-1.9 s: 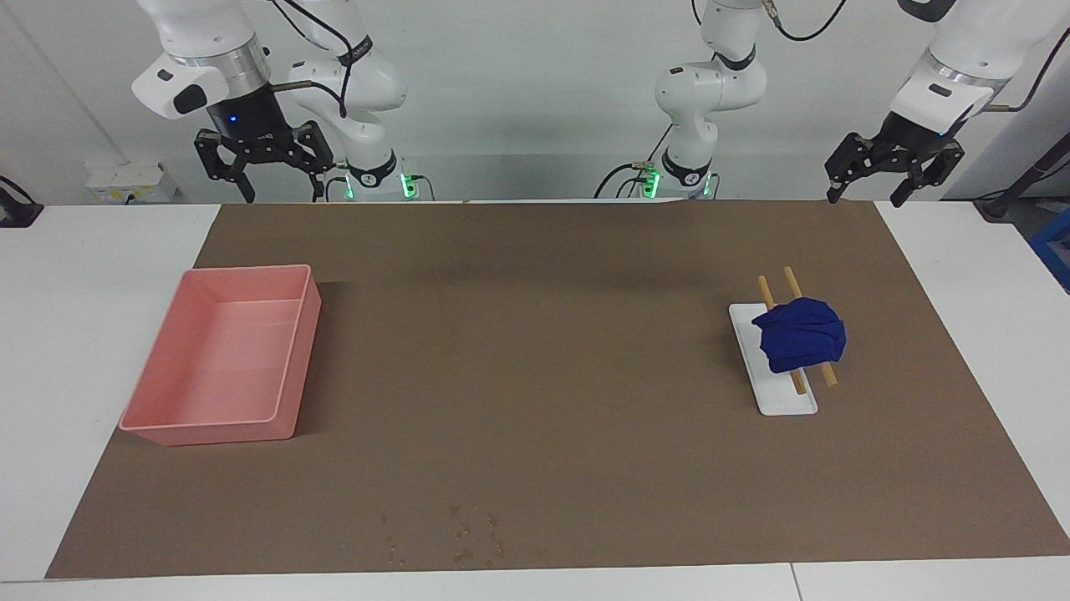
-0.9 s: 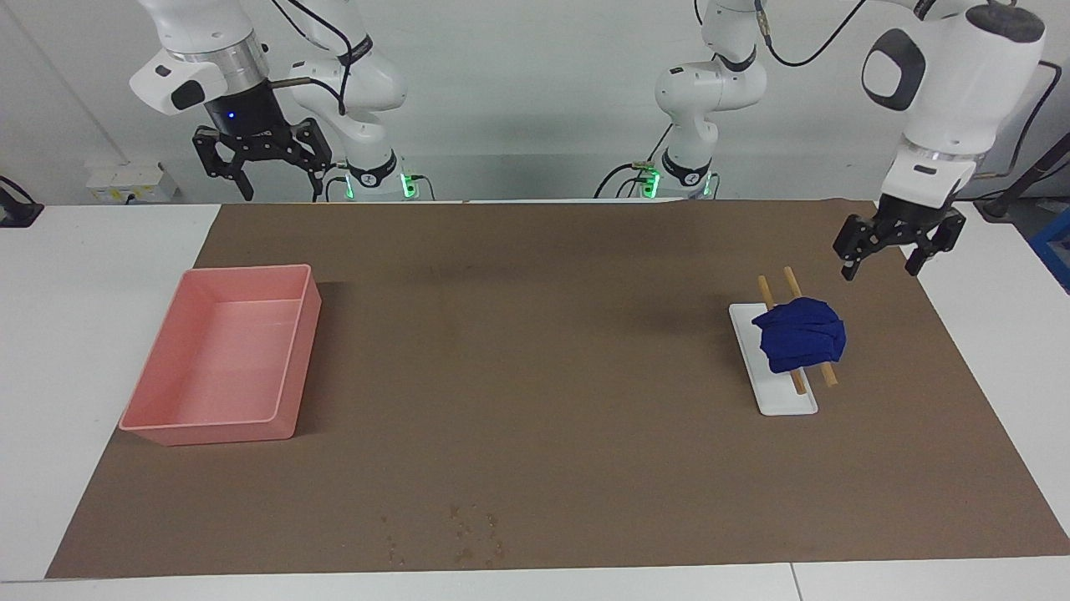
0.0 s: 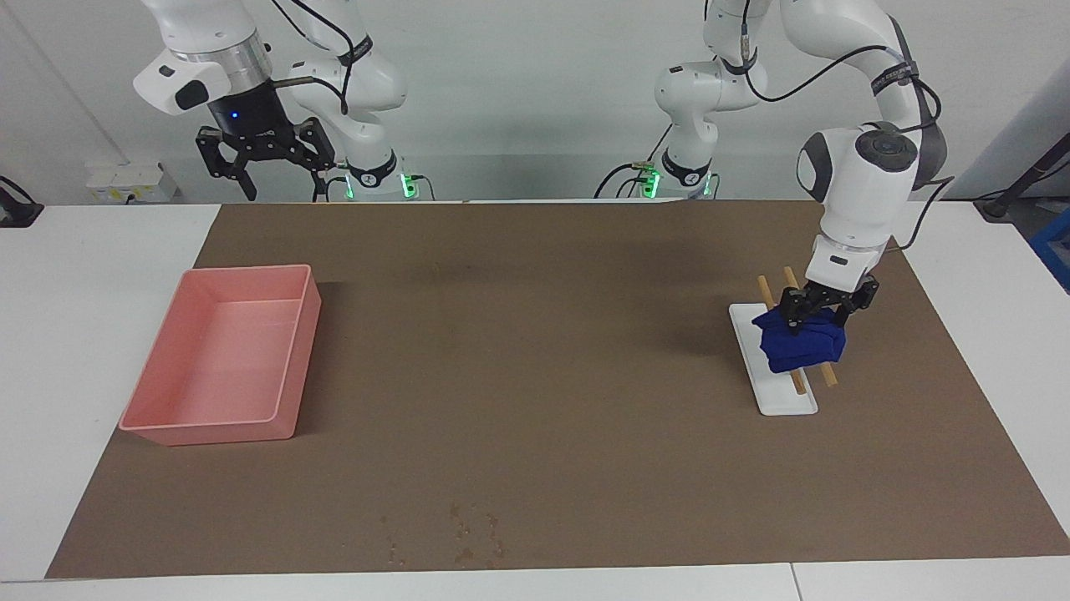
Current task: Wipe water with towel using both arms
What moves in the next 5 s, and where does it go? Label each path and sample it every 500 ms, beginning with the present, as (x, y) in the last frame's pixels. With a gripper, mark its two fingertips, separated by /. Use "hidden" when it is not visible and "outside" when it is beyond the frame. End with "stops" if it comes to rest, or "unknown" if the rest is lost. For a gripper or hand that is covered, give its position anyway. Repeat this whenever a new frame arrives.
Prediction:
blue towel: (801, 337) (802, 336) (805, 328) (781, 281) (728, 250) (670, 247) (597, 251) (562, 239) stops
robot's left gripper: (796, 333)/(842, 323) (818, 331)/(826, 330) (823, 323)/(830, 322) (823, 272)/(825, 271) (756, 238)/(754, 234) (700, 234)/(698, 229) (616, 246)/(614, 241) (579, 230)/(578, 225) (580, 228)/(579, 223) (575, 221)/(575, 216) (572, 216)/(572, 211)
robot's right gripper: (256, 196)/(321, 190) (261, 196)/(325, 189) (273, 196)/(336, 187) (297, 196)/(356, 181) (334, 217)/(390, 186) (401, 223)/(437, 183) (494, 212)/(519, 176) (530, 249)/(553, 216) (536, 256)/(559, 223) stops

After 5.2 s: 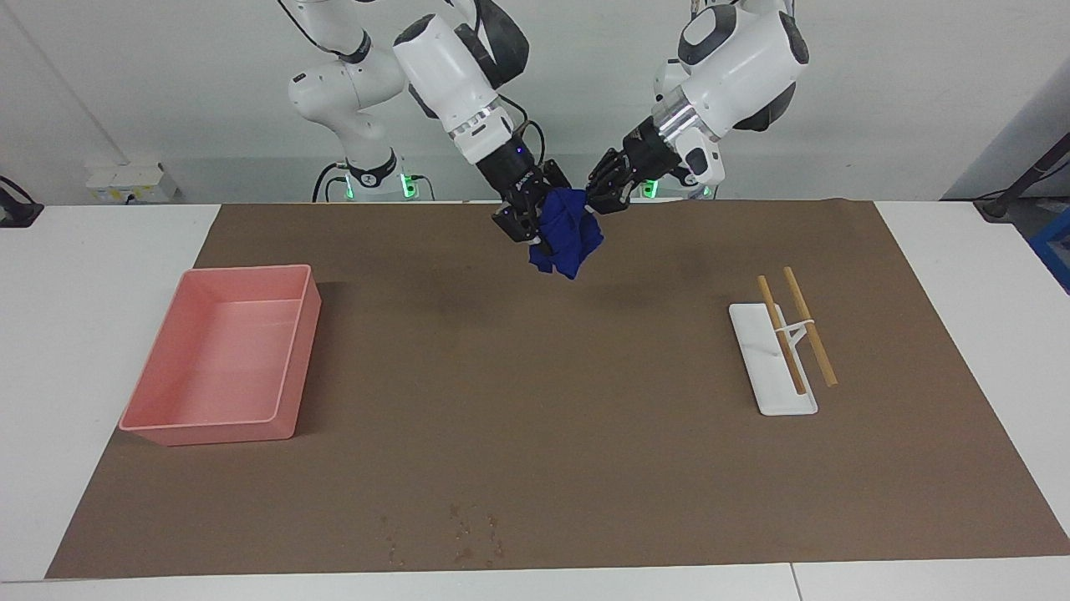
blue towel: (567, 232) (565, 234) (565, 234) (551, 238) (483, 261) (435, 287) (445, 317) (454, 329) (450, 324) (447, 303) (453, 288)
robot's left gripper: (573, 216)/(573, 212) (572, 219)/(572, 214) (585, 228)/(587, 209) (664, 246)/(674, 225) (742, 252)/(781, 242) (791, 228)/(847, 230) (800, 215)/(858, 218) (799, 218)/(857, 221) (795, 215)/(853, 219) (795, 205)/(854, 212) (795, 206)/(854, 212)
robot's right gripper: (550, 254)/(570, 229) (559, 249)/(567, 240) (561, 248)/(567, 241) (557, 251)/(563, 243) (482, 269)/(487, 262) (420, 291)/(426, 285) (437, 321)/(444, 316) (447, 336)/(454, 331) (440, 333)/(447, 329) (447, 311)/(449, 310) (452, 296)/(453, 296)

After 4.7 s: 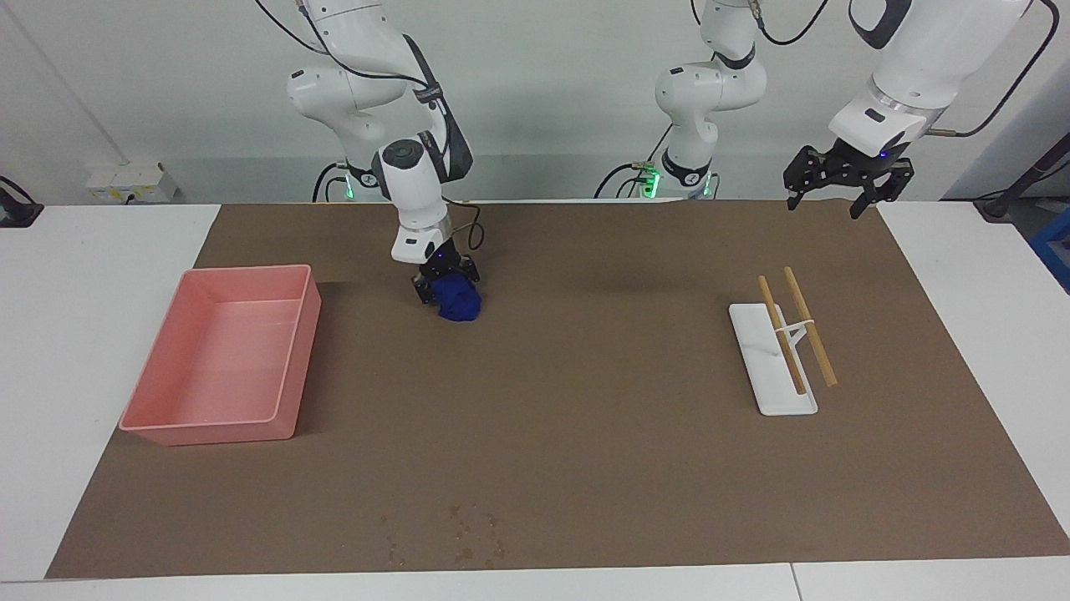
blue towel: (455, 296) (451, 284) (441, 277) (438, 276) (441, 305) (443, 323) (448, 302) (449, 281) (440, 266) (423, 245) (409, 227)
robot's right gripper: (453, 303)/(454, 303) (449, 292)/(450, 292) (439, 285)/(440, 284) (436, 280)/(437, 280) (435, 311)/(436, 311) (443, 334)/(444, 333) (448, 310)/(449, 310) (451, 292)/(451, 292) (437, 266)/(438, 266) (427, 252)/(427, 252) (403, 224)/(404, 224)

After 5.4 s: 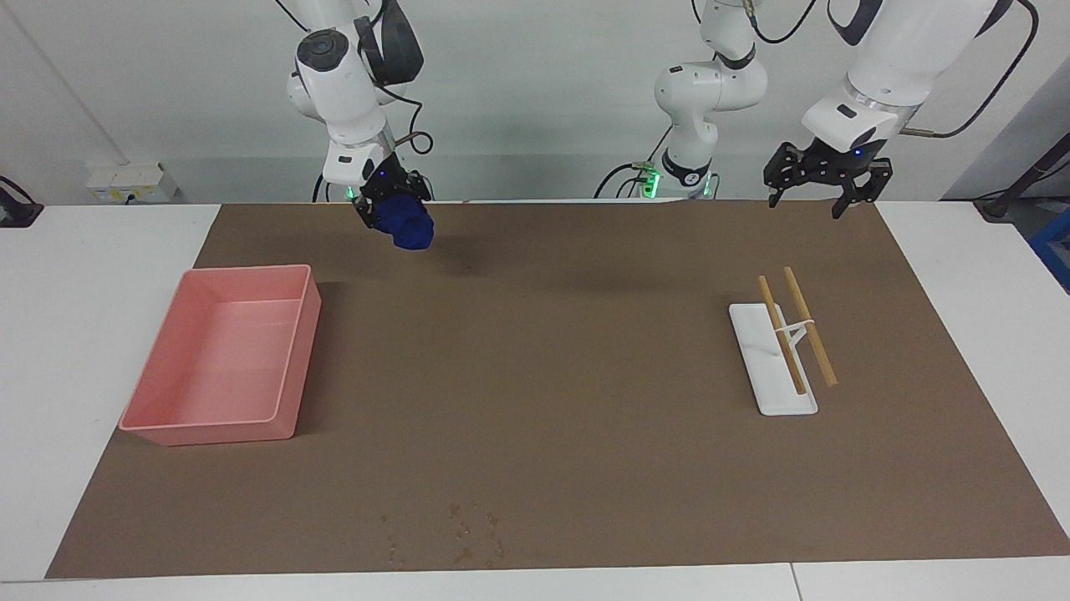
blue towel: (405, 222) (398, 219) (380, 224) (341, 231) (257, 241) (194, 271) (199, 310) (226, 340) (252, 364) stops
robot's right gripper: (403, 224)/(404, 224) (401, 220)/(402, 219) (384, 227)/(384, 226) (344, 235)/(345, 235) (274, 241)/(275, 240) (185, 266)/(186, 266) (203, 309)/(206, 309) (178, 311)/(230, 301) (185, 266)/(249, 253) (231, 209)/(296, 198) (244, 195)/(309, 185)

